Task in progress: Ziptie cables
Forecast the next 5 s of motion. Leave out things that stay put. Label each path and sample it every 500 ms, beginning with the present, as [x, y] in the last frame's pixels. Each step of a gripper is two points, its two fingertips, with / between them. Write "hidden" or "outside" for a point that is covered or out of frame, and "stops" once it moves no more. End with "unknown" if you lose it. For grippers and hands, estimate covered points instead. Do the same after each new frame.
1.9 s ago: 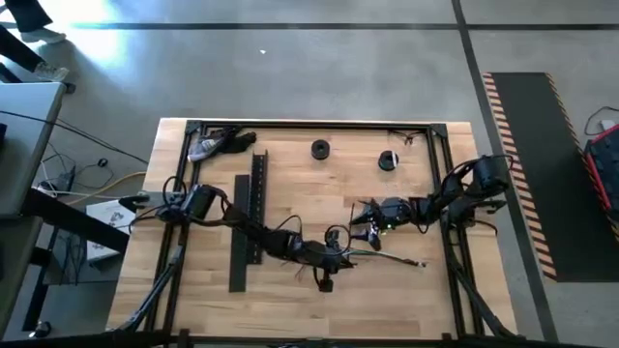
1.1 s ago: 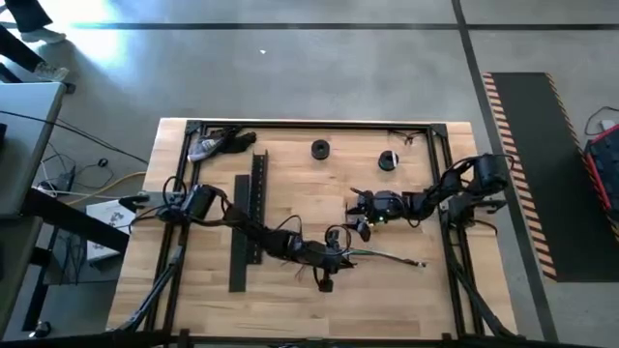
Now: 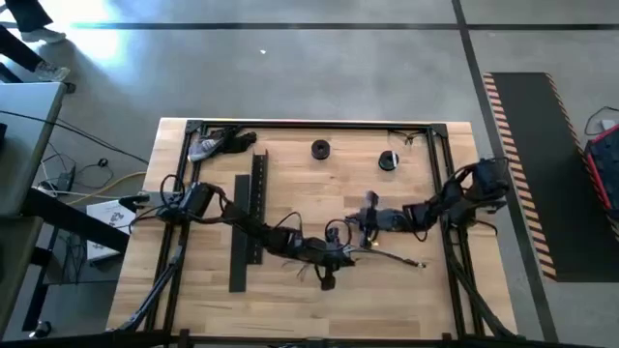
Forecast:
black zip tie: [348, 238] [350, 242] [350, 245] [347, 247] [343, 247] [341, 248] stops
left gripper: [355, 262]/[355, 265] [349, 265]/[349, 268] [351, 263]/[351, 266] [346, 262]/[345, 265] [344, 259]/[343, 262] [342, 263]/[341, 266] stops
right gripper: [345, 217]/[346, 219] [352, 223]/[352, 226] [354, 231]/[354, 234] [347, 232]/[347, 235] [342, 236]/[342, 239] [341, 234]/[341, 237] [340, 236]/[340, 239] stops

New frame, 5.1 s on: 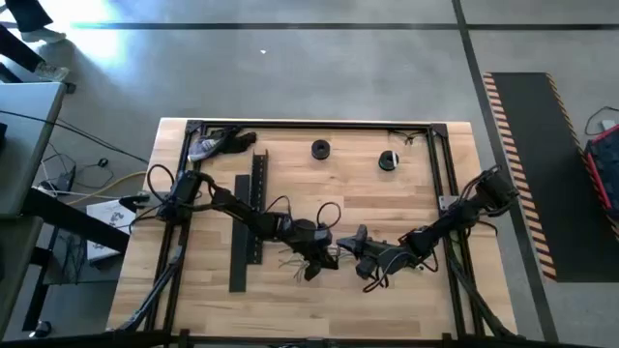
black zip tie: [339, 251] [338, 250] [339, 250] [341, 252] [342, 255] [347, 266] stops
left gripper: [339, 267]/[338, 270] [339, 265]/[338, 268] [340, 264]/[339, 267] [339, 268]/[339, 270] [340, 268]/[339, 271] [341, 268]/[339, 275] [339, 274]/[336, 282] [345, 278]/[338, 289] [352, 284]/[348, 298] stops
right gripper: [337, 240]/[337, 243] [337, 238]/[337, 241] [339, 238]/[339, 241] [340, 238]/[340, 241] [342, 237]/[342, 240] [343, 236]/[343, 239] [343, 233]/[343, 236] [345, 231]/[345, 234] [347, 232]/[347, 235] [350, 235]/[350, 238] [353, 238]/[354, 241]

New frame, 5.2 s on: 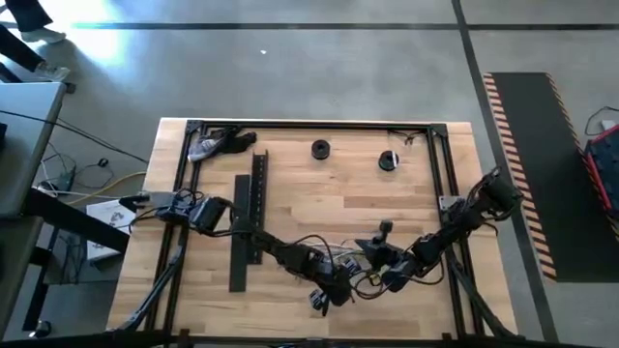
black zip tie: [346, 263] [344, 254] [344, 254] [344, 254] [346, 250] [350, 246] [356, 242] [359, 242] [358, 244] stops
left gripper: [355, 286]/[351, 298] [358, 280]/[352, 293] [348, 269]/[344, 287] [345, 254]/[343, 268] [345, 259]/[342, 273] [345, 262]/[342, 278] [349, 263]/[345, 280] [353, 266]/[351, 276] [355, 271]/[355, 275] stops
right gripper: [354, 240]/[355, 243] [355, 246]/[355, 253] [368, 268]/[374, 282] [362, 275]/[369, 288] [356, 271]/[364, 284] [352, 270]/[358, 281] [350, 275]/[352, 278] [351, 268]/[351, 271] [355, 260]/[355, 265] [366, 247]/[363, 255] [370, 232]/[366, 244]

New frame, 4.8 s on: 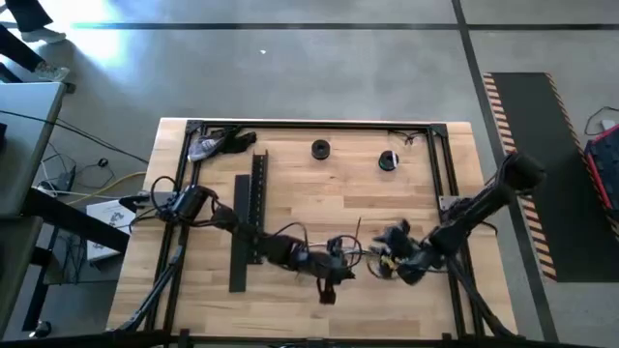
right gripper: [372, 239]/[368, 249] [368, 223]/[363, 235] [361, 214]/[356, 227] [358, 217]/[354, 228] [358, 224]/[354, 229] [351, 227]/[350, 230] [350, 233]/[349, 236] [353, 239]/[352, 242] stops

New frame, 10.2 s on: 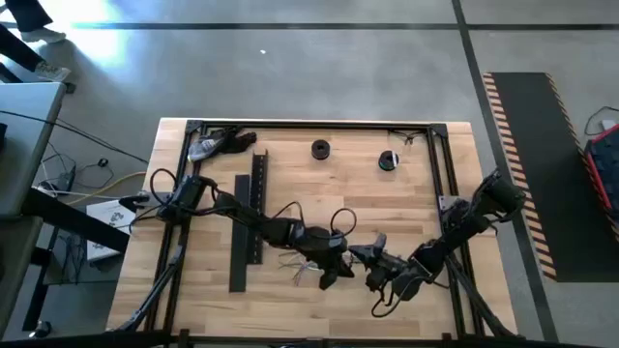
left gripper: [355, 275]/[354, 277] [355, 275]/[354, 277] [355, 275]/[354, 277] [355, 274]/[354, 277] [355, 273]/[354, 276] [352, 271]/[351, 274] [351, 272]/[350, 275] [350, 272]/[349, 275] [350, 271]/[349, 276] [349, 262]/[350, 274] [351, 264]/[350, 271]

